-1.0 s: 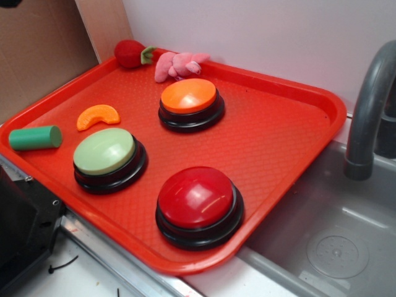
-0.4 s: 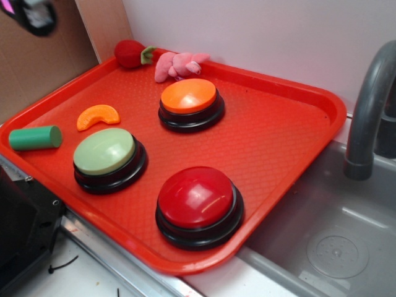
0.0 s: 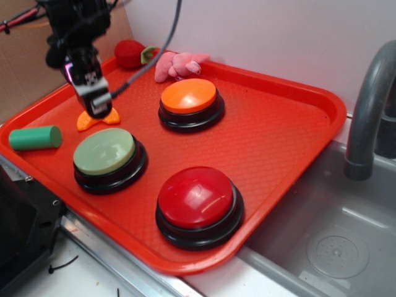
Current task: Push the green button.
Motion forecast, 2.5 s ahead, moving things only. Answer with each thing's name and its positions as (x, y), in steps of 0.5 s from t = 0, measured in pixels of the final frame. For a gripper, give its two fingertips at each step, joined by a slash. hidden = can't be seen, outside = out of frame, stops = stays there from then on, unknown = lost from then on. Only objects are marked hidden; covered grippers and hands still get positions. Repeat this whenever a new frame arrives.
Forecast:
robot's right gripper: (82, 79)/(102, 101) (101, 113)/(117, 142) (108, 130)/(123, 159) (109, 126)/(122, 155) (102, 102)/(115, 130) (97, 92)/(109, 120)

